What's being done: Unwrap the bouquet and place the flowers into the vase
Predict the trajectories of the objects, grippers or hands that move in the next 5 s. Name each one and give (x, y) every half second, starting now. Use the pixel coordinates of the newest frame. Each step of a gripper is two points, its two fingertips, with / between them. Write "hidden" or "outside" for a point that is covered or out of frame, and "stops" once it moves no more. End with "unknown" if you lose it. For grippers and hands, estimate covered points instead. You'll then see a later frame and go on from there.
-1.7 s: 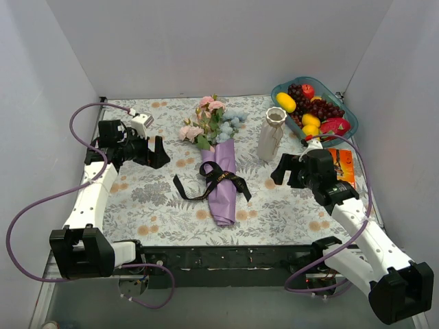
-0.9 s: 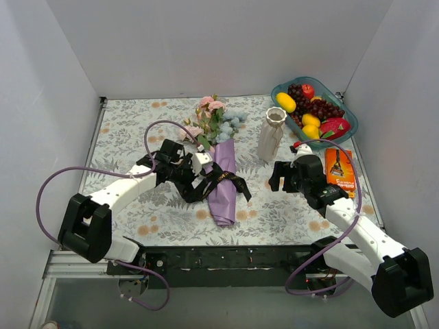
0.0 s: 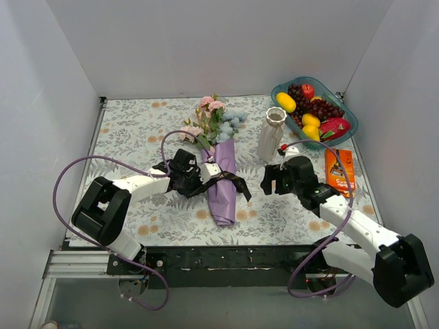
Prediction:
black ribbon: (215, 181) (215, 178) (215, 175) (213, 173) (215, 171) (210, 173) (199, 179) (195, 182) stops
robot's left gripper: (197, 190)/(199, 193) (187, 178)/(188, 179) (176, 170)/(177, 171) (176, 171)/(177, 172) (175, 169)/(176, 170) (130, 145)/(131, 145) (100, 150)/(125, 153) (157, 132)/(178, 142) (195, 141)/(210, 151) (210, 142)/(216, 147) (212, 144)/(220, 155)
robot's right gripper: (261, 184)/(278, 181) (249, 191)/(265, 184) (236, 186)/(250, 178) (236, 180)/(243, 176) (251, 177)/(251, 177) (291, 172)/(291, 172) (309, 172)/(332, 176) (255, 163)/(278, 159) (230, 180)/(249, 175) (235, 175)/(255, 170) (242, 175)/(262, 170)

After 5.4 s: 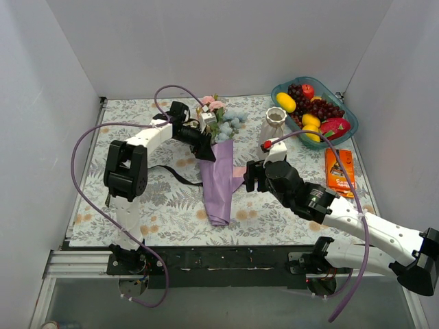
robot's left gripper: (213, 153)/(216, 160) (215, 150)/(216, 151) (223, 138)/(224, 139) (227, 127)/(233, 135) (195, 144)/(202, 153) (203, 150)/(204, 155) (207, 154)/(208, 154) (227, 137)/(228, 146) (211, 136)/(218, 145) (199, 146)/(206, 153) (192, 156)/(195, 163)
robot's right gripper: (244, 175)/(264, 170) (245, 176)/(264, 171) (247, 176)/(266, 171) (249, 180)/(269, 175) (252, 181)/(272, 175) (253, 182)/(273, 176) (253, 181)/(273, 175) (257, 178)/(277, 173) (260, 178)/(281, 172) stops

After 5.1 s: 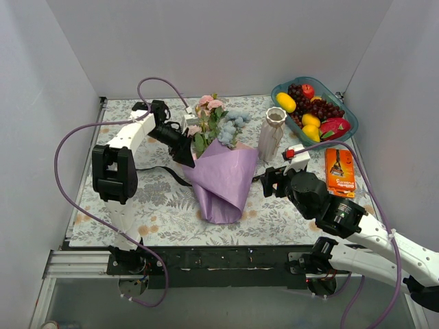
purple and pink wrapping paper: (222, 180) (223, 181) (224, 181) (227, 182) (230, 183) (237, 185) (242, 186) stops
robot's left gripper: (193, 160)/(195, 166) (193, 156)/(198, 164) (197, 159)/(197, 160) (226, 158)/(226, 159) (254, 164)/(252, 179) (233, 141)/(237, 153) (211, 142)/(221, 149) (215, 146)/(219, 149) (213, 148)/(215, 150) (214, 150)/(215, 151) (218, 133)/(218, 134)
robot's right gripper: (261, 176)/(281, 170) (261, 176)/(281, 170) (262, 176)/(282, 170) (262, 175)/(283, 169) (267, 163)/(290, 156) (258, 162)/(281, 154) (270, 162)/(293, 155) stops

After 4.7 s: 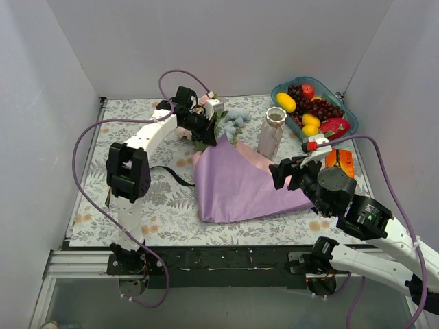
purple and pink wrapping paper: (244, 185) (238, 187) (230, 187) (224, 186) (224, 186) (224, 187) (223, 189) stops
robot's left gripper: (216, 144)/(217, 145) (226, 144)/(227, 147) (226, 172)/(226, 177) (192, 153)/(196, 156) (202, 148)/(205, 151) (206, 158)/(208, 163) (219, 180)/(218, 186) (211, 182)/(213, 189) (216, 192)/(216, 198) (213, 165)/(214, 175) (218, 177)/(220, 186)

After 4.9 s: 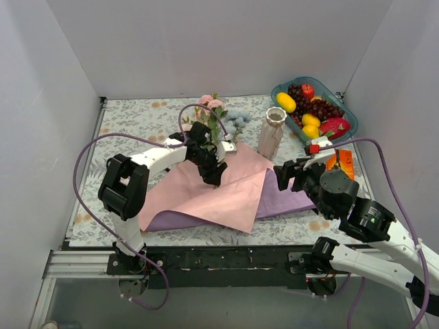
purple and pink wrapping paper: (223, 191) (223, 193) (224, 201) (226, 209) (227, 217) stops
robot's left gripper: (216, 175)/(219, 184) (222, 188)/(220, 198) (226, 175)/(224, 185) (219, 190)/(221, 200) (218, 175)/(220, 187) (164, 147)/(174, 148) (158, 150)/(170, 150) (157, 153)/(169, 153) stops
robot's right gripper: (273, 166)/(295, 159) (272, 166)/(293, 159) (273, 166)/(294, 159) (274, 165)/(295, 159) (262, 167)/(285, 160) (222, 166)/(240, 156) (205, 173)/(215, 165) (202, 169)/(210, 164) stops

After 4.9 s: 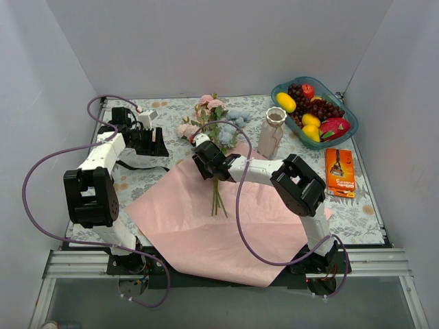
leafy pale peach rose spray: (202, 151) (198, 150) (193, 137) (199, 143) (200, 159) stops
pink rose stem: (214, 140) (215, 140) (217, 138) (219, 140) (219, 141) (219, 141) (219, 141) (219, 141) (214, 141) (210, 136) (210, 94)
robot's right gripper: (204, 171)/(211, 166) (207, 170)/(210, 168) (206, 161)/(206, 161) (209, 161)/(209, 161) (203, 164)/(215, 160) (218, 158)/(224, 157) (221, 167)/(227, 165) (222, 167)/(229, 165) (221, 162)/(221, 162) (221, 150)/(221, 150) (221, 107)/(221, 107)

